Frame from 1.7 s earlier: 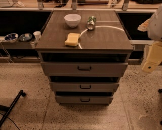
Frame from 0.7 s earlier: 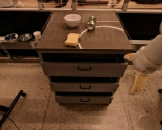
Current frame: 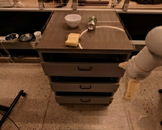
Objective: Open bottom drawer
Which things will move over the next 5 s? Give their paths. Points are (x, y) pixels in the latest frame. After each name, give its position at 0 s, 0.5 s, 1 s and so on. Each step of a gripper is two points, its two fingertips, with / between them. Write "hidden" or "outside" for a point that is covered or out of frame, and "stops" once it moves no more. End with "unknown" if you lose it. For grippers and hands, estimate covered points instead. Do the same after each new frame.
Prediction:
white gripper with yellow fingers: (119, 66)/(125, 100) (114, 80)/(118, 113) (110, 86)/(112, 117) (106, 87)/(105, 117) (102, 88)/(99, 116) (100, 89)/(97, 116) (101, 91)/(98, 116) (101, 94)/(99, 118) (99, 97)/(99, 120) (98, 97)/(98, 119) (98, 96)/(98, 116)

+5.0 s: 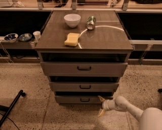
gray drawer with black handle: (84, 98) (84, 98) (84, 98) (84, 98) (84, 100) (84, 101) (84, 103) (84, 105) stops
white gripper with yellow fingers: (98, 96)/(98, 116) (97, 95)/(97, 113) (96, 95)/(96, 109) (96, 95)/(95, 107) (95, 98)/(94, 108) (93, 101)/(94, 112) (93, 105)/(94, 115) (93, 108)/(95, 117) (95, 108)/(96, 117) (96, 107)/(97, 116) (96, 107)/(96, 112)

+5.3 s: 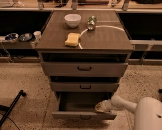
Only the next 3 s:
gray drawer with black handle: (84, 106) (84, 106) (84, 107) (84, 107) (84, 108) (84, 110) (84, 111)
white gripper with yellow fingers: (95, 108)/(95, 109) (94, 108)/(94, 109) (92, 108)/(92, 110) (91, 110)/(91, 111) (91, 112)/(91, 114) (91, 115)/(92, 117) (92, 118)/(93, 119)

